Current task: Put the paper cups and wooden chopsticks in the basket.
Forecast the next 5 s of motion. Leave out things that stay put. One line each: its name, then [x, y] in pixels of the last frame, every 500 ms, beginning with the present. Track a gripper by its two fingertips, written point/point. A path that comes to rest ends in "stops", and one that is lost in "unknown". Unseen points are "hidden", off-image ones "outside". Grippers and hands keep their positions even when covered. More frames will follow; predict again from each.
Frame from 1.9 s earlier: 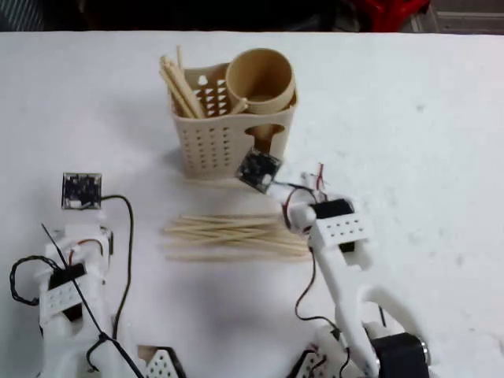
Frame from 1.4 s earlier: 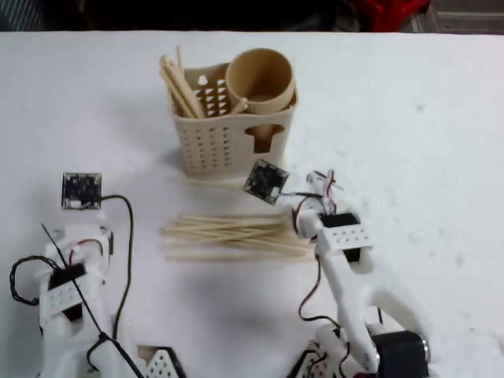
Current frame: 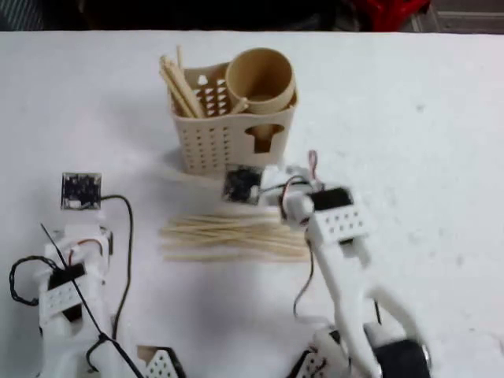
wooden chopstick: [232, 190] [222, 220] [235, 223] [235, 222] [237, 218] [240, 214] [236, 195] [222, 154] [208, 98] [194, 51] [189, 65]
wooden chopstick: [235, 235] [235, 235] [234, 237] [233, 244] [235, 245] [237, 246] [237, 248] [235, 251] stops
wooden chopstick: [241, 223] [241, 223] [241, 223] [241, 222] [239, 217] [237, 212] [236, 208] stops
right gripper: [277, 205]/[280, 192] [262, 236]/[266, 218] [263, 246]/[269, 216] [224, 227]/[229, 199] [222, 221]/[227, 199] [221, 215]/[224, 200] [217, 195]/[221, 186] [211, 156]/[218, 148] [191, 87]/[205, 81] [168, 18]/[190, 13] [172, 25]/[198, 19]

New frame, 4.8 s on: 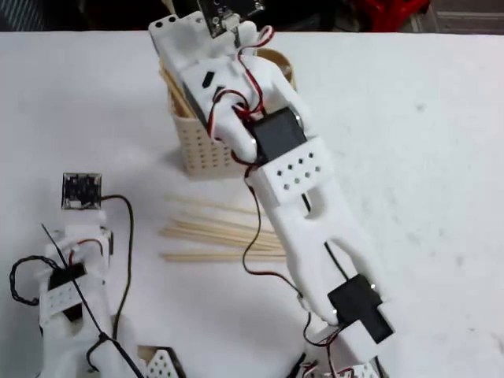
wooden chopstick: [189, 51] [188, 87] [187, 102] stops
wooden chopstick: [232, 242] [232, 242] [232, 242] [232, 242] [231, 242] [239, 223] [245, 212] [245, 215] [244, 214] [240, 208] [224, 163]
wooden chopstick: [234, 254] [234, 254] [234, 254] [234, 254] [232, 253] [238, 231] [244, 218] [245, 220] [246, 223] [245, 226] [245, 228]
wooden chopstick: [238, 258] [238, 258] [238, 258] [238, 258] [238, 257] [243, 236] [248, 224] [248, 225] [248, 227] [249, 231] [250, 232]
wooden chopstick: [233, 207] [233, 207] [233, 207] [233, 207] [233, 207] [235, 199] [236, 193] stops
wooden chopstick: [251, 228] [251, 228] [251, 228] [251, 228] [251, 228] [252, 212] [253, 200] stops
wooden chopstick: [242, 234] [242, 234] [242, 234] [242, 234] [242, 234] [245, 218] [248, 206] stops
right gripper: [169, 17]/[192, 11] [177, 36]/[206, 31] [195, 105]/[219, 93] [220, 207]/[232, 183] [232, 256]/[240, 227] [237, 238]/[245, 215] [237, 222]/[245, 204] [232, 220]/[239, 206] [231, 215]/[236, 205] [230, 210]/[237, 201] [208, 153]/[216, 146]

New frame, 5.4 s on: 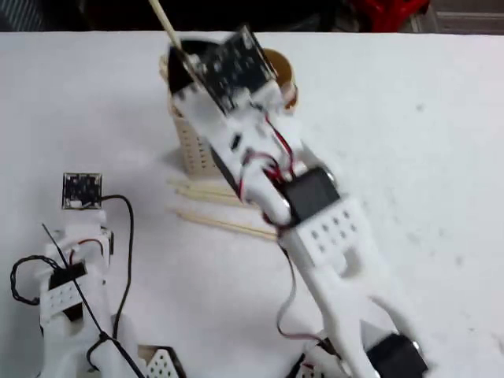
wooden chopstick: [191, 67] [175, 65] [178, 78] [182, 91] [184, 98] stops
right gripper: [172, 43]/[181, 39] [155, 35]/[165, 31] [189, 93]/[200, 87] [222, 150]/[235, 142] [239, 203]/[251, 189] [232, 238]/[240, 218] [230, 236]/[238, 219] [230, 235]/[236, 219] [232, 235]/[240, 218] [232, 236]/[241, 218] [232, 233]/[237, 222]

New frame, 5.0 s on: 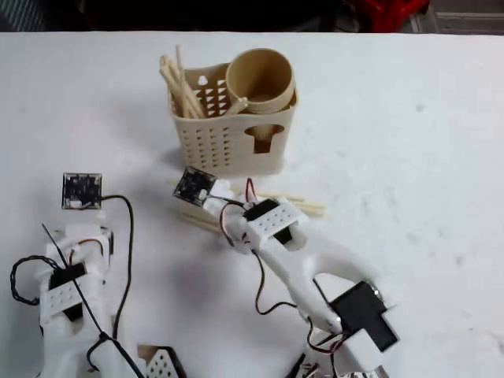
wooden chopstick: [245, 232] [243, 228] [223, 181] [199, 100] [183, 62] [186, 57] [215, 58] [236, 61] stops
right gripper: [232, 233]/[237, 222] [231, 228]/[235, 220] [219, 185]/[227, 178] [187, 88]/[196, 83] [170, 51]/[180, 46] [178, 56]/[188, 53] [197, 69]/[211, 64] [209, 93]/[226, 85] [220, 121]/[234, 113] [206, 63]/[217, 57] [213, 33]/[235, 29]

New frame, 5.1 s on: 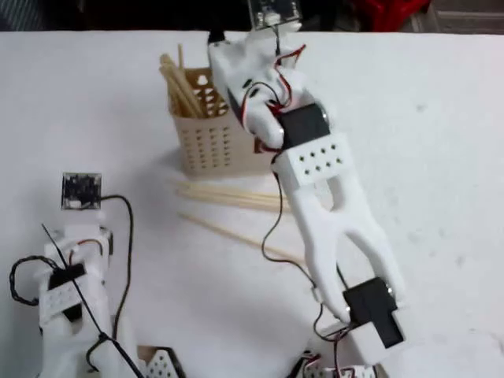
wooden chopstick: [236, 62] [236, 62] [236, 62] [236, 62] [236, 62] [237, 62] [227, 79] [223, 93] [221, 105] [219, 118] [219, 120]
left gripper: [91, 254]/[101, 254] [69, 239]/[79, 239] [64, 171]/[75, 172] [132, 109]/[148, 114] [195, 66]/[223, 73] [230, 46]/[246, 50] [213, 51]/[228, 55] [165, 69]/[179, 72] [95, 95]/[109, 96] [26, 121]/[39, 121] [41, 170]/[53, 171]
right gripper: [216, 28]/[240, 25] [250, 134]/[268, 125] [300, 216]/[311, 211] [323, 247]/[332, 243] [323, 251]/[332, 247] [323, 252]/[332, 248] [323, 252]/[332, 248] [323, 252]/[332, 248] [323, 252]/[332, 248] [323, 252]/[332, 248] [300, 252]/[308, 243]

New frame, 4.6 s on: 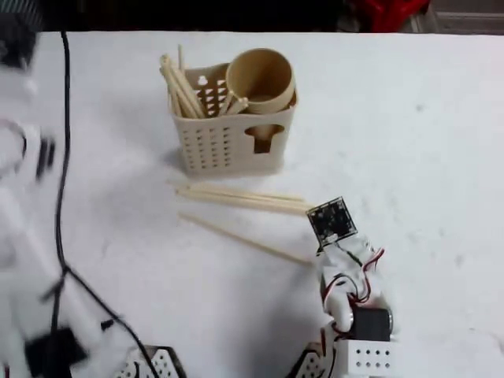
wooden chopstick: [247, 239] [247, 239] [247, 239] [245, 232] [242, 220] [239, 207] [214, 117] [184, 60] [182, 71] [194, 101] [194, 101]
left gripper: [12, 126]/[25, 126] [49, 181]/[60, 182] [85, 236]/[95, 238] [101, 258]/[110, 260] stops
right gripper: [323, 252]/[332, 248] [295, 252]/[302, 241] [266, 252]/[273, 234] [250, 242]/[256, 224] [242, 226]/[248, 213] [233, 210]/[240, 201] [204, 112]/[214, 105] [166, 37]/[177, 33] [173, 54]/[186, 49] [207, 109]/[224, 100] [269, 232]/[287, 208]

